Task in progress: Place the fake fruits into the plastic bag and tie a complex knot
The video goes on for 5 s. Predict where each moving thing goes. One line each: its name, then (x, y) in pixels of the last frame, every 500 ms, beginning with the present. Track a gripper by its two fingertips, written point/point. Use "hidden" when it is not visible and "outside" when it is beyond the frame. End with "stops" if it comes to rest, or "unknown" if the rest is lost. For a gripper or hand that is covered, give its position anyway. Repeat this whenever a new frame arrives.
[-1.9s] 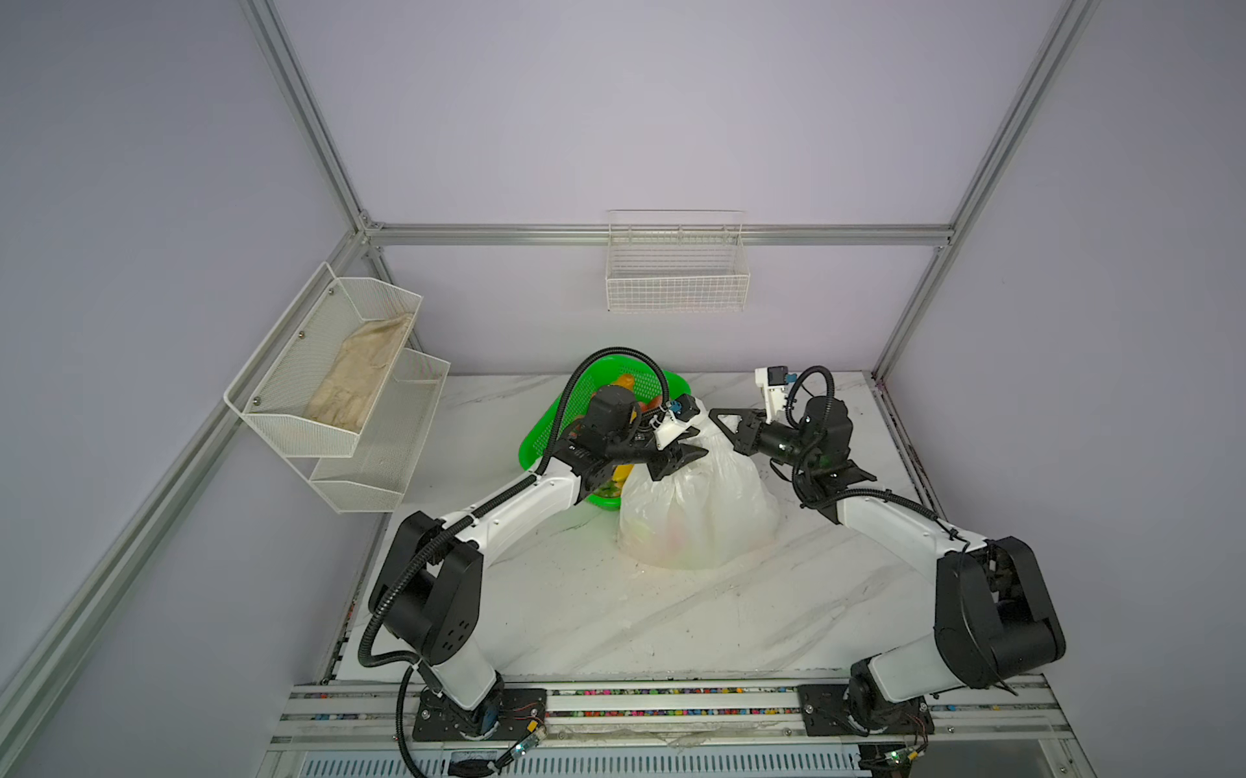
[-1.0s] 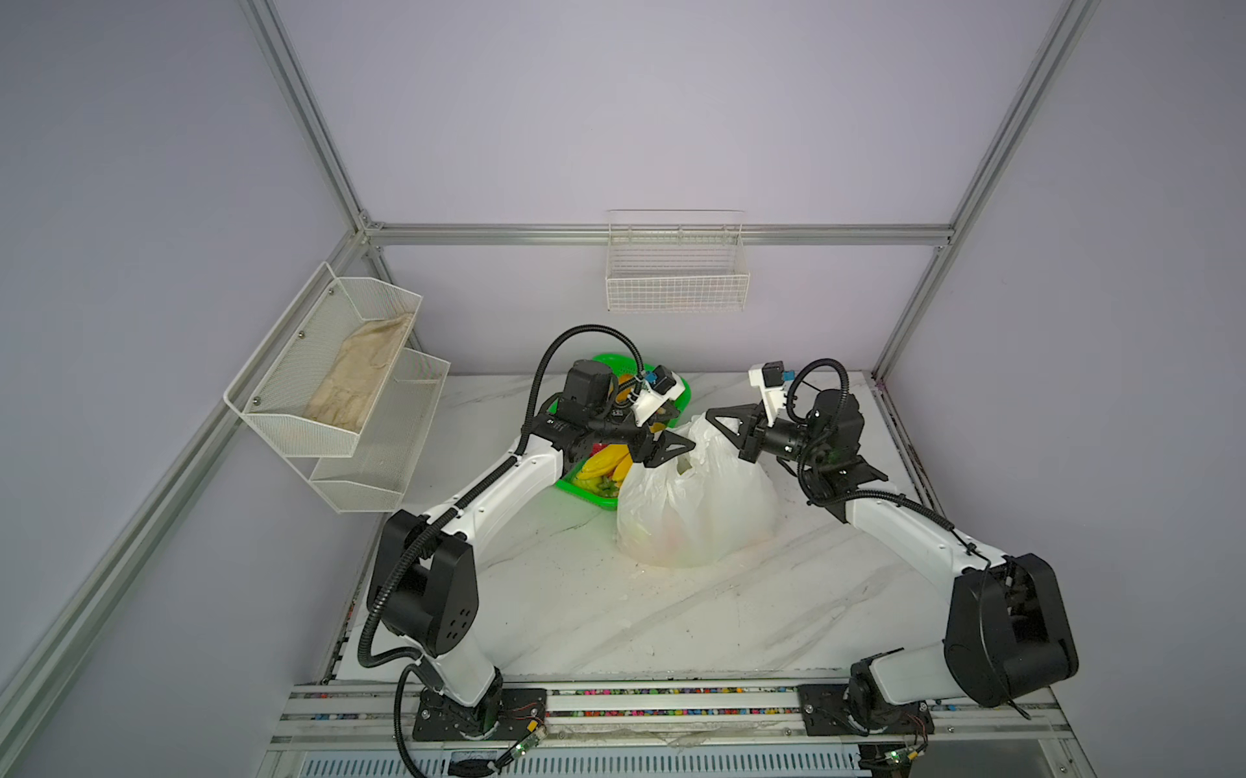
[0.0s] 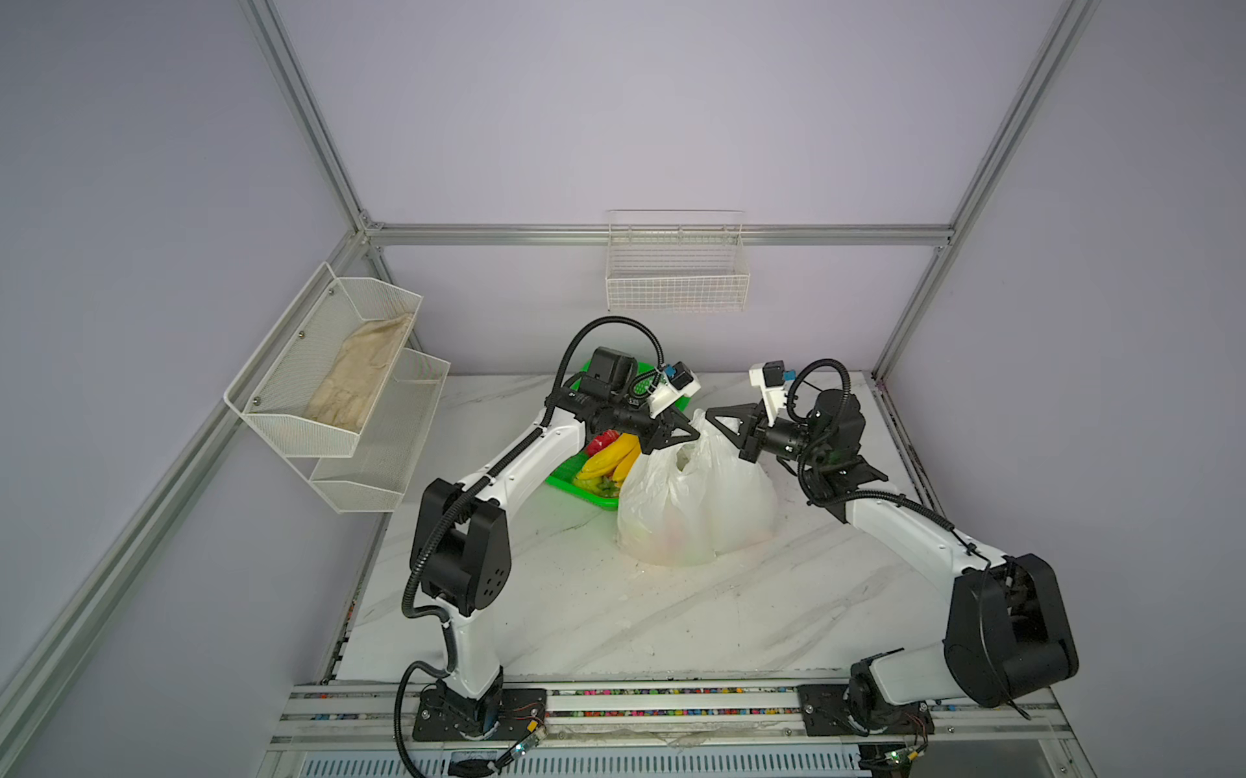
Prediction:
robot's left gripper: (696, 429)/(699, 435) (697, 433)/(698, 435) (697, 434)/(697, 435) (695, 434)/(695, 436) (683, 431)/(685, 441) (685, 440)/(685, 441) (686, 440)/(686, 441) (687, 441)/(687, 442) (688, 436)/(688, 438) (697, 423)/(698, 425) (709, 448)/(715, 456)
robot's right gripper: (706, 415)/(706, 414) (708, 420)/(714, 413) (701, 436)/(718, 413) (698, 431)/(703, 422) (702, 427)/(703, 426) (703, 430)/(707, 424) (702, 437)/(708, 427) (697, 442)/(704, 430) (694, 431)/(695, 430) (702, 408)/(703, 408) (711, 412)/(712, 412)

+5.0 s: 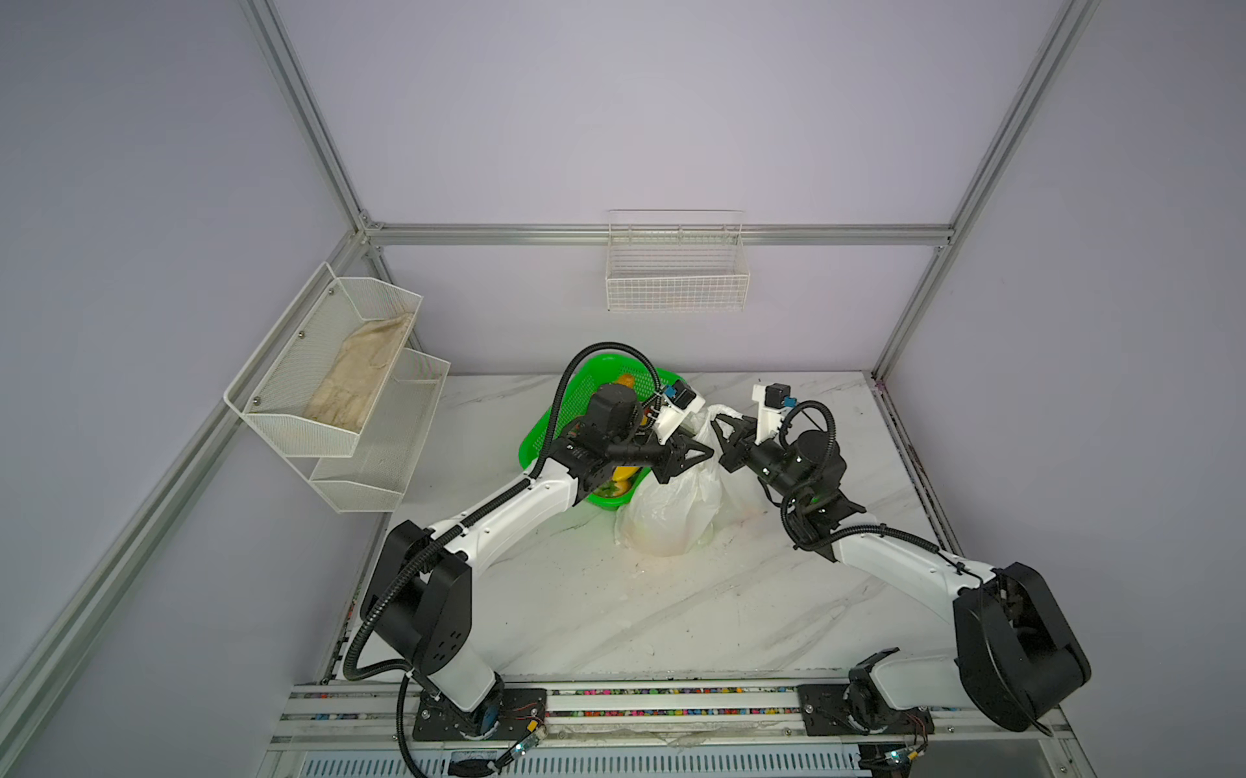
robot's left gripper: (708, 446)/(713, 453) (707, 457)/(718, 472) (676, 428)/(691, 453) (678, 442)/(682, 450) (712, 452)/(718, 467) (706, 438)/(715, 453) (703, 441)/(703, 442) (696, 439)/(697, 441) (688, 442)/(689, 443) stops
robot's right gripper: (710, 412)/(711, 412) (718, 417)/(719, 416) (715, 427)/(716, 426) (711, 427)/(711, 426) (707, 426)/(708, 426) (709, 433)/(710, 432) (709, 434)/(709, 433) (706, 431)/(706, 430) (703, 435)/(704, 432) (726, 430)/(735, 419) (742, 430)/(754, 421)

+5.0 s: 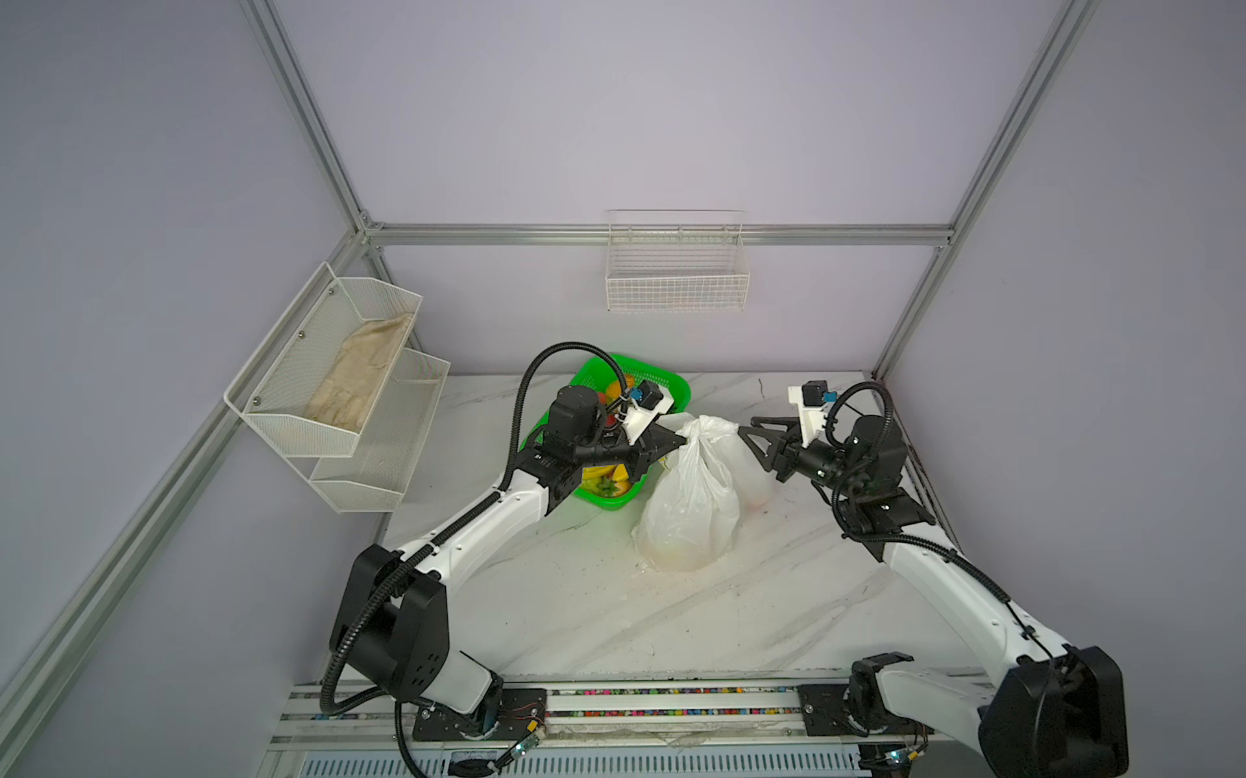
robot's right gripper: (739, 430)/(751, 422) (740, 455)/(748, 449) (738, 443)/(747, 438) (733, 435)/(741, 429) (732, 431)/(735, 428) (741, 428)/(742, 427) (736, 444)/(741, 440) (753, 438)/(782, 422) (733, 438)/(760, 412) (720, 443)/(736, 415) (724, 435)/(725, 433)

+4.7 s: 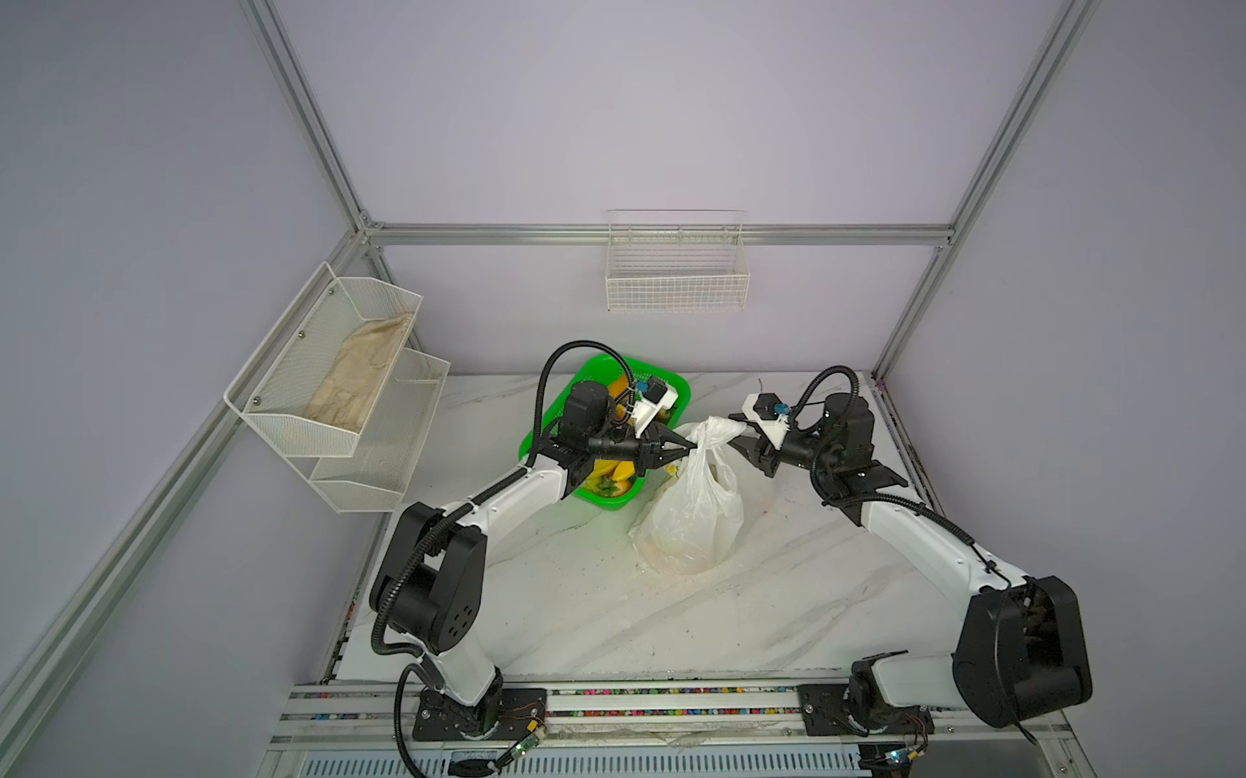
robot's left gripper: (694, 447)/(695, 448) (690, 438)/(691, 439) (697, 434)/(698, 435) (702, 434)/(702, 435) (708, 440)/(709, 440) (711, 444)/(711, 444) (714, 446)/(715, 447) (724, 460)/(725, 460) (738, 455)/(738, 455) stops
robot's right gripper: (721, 436)/(730, 418) (731, 455)/(732, 454) (726, 473)/(727, 471) (722, 471)/(728, 463) (729, 463)/(744, 453) (752, 447)/(776, 445) (754, 466)/(774, 464) (743, 473)/(754, 468) (748, 462)/(769, 459) (770, 454)/(801, 460) (776, 465)/(798, 471)

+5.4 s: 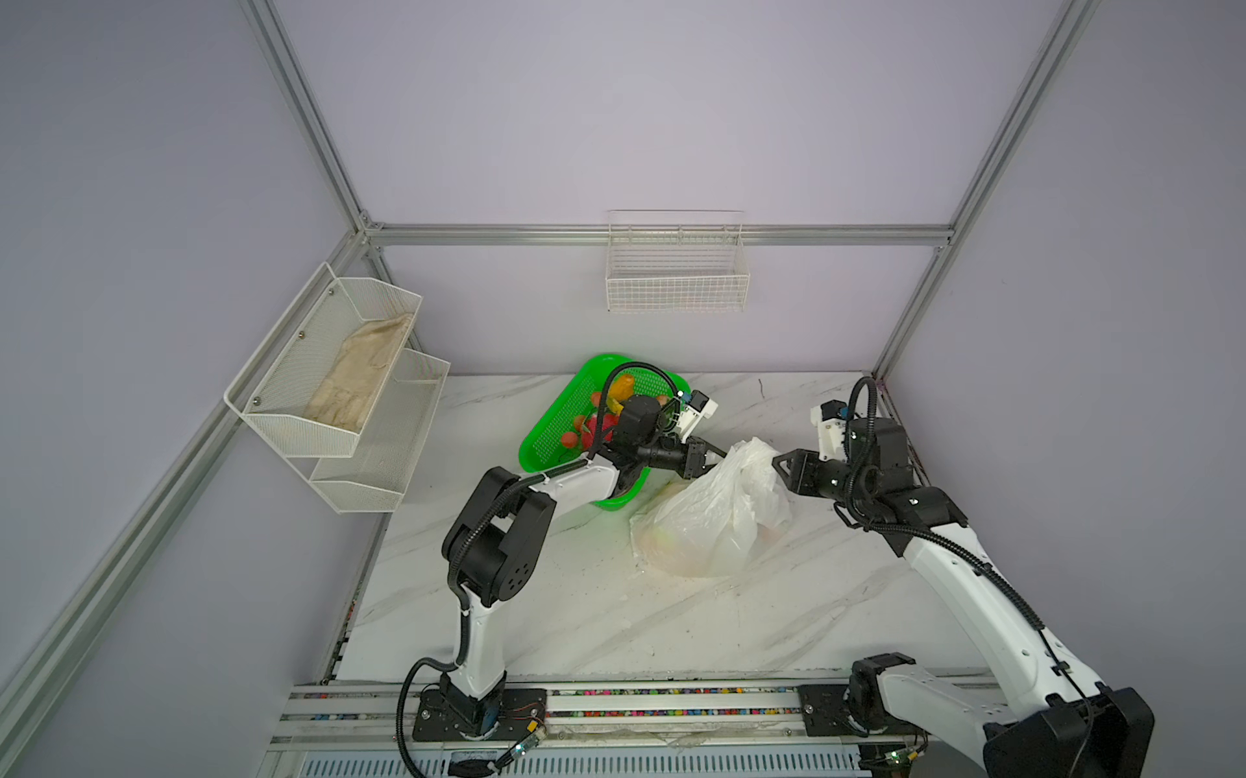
robot's left gripper: (734, 462)/(735, 462) (734, 463)/(735, 463) (728, 453)/(729, 453) (719, 451)/(719, 452) (708, 445)/(709, 446) (689, 435)/(690, 435) (706, 453)/(710, 456) (724, 469)/(729, 473) (724, 467)/(733, 474) (708, 451)/(726, 463) (709, 442)/(727, 453)

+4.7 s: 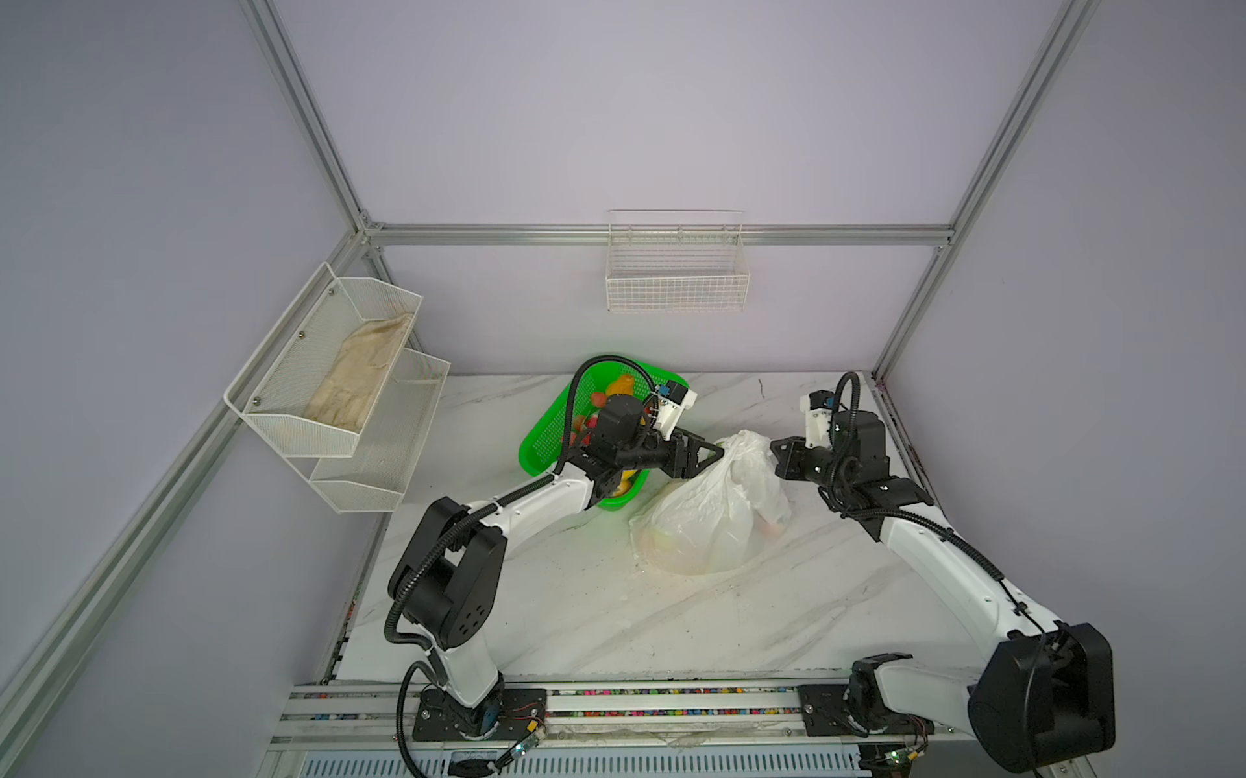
white plastic bag: (714, 506) (714, 506) (714, 506) (707, 501) (699, 495) (699, 486) (699, 479) (701, 482) (698, 482) (685, 482) (674, 484)
robot's left gripper: (705, 442)/(723, 453) (713, 436)/(734, 449) (729, 437)/(751, 452) (709, 420)/(717, 426) (693, 443)/(694, 444) (656, 422)/(662, 424) (642, 386)/(678, 415) (732, 399)/(743, 441) (728, 394)/(729, 399) stops
robot's right gripper: (772, 445)/(773, 445) (771, 445)/(773, 445) (770, 444)/(771, 444) (767, 435)/(779, 431) (754, 444)/(779, 439) (751, 413)/(773, 403) (743, 402)/(744, 402) (738, 409)/(739, 409) (740, 412)/(741, 411) (711, 435)/(738, 408) (703, 400)/(735, 382)

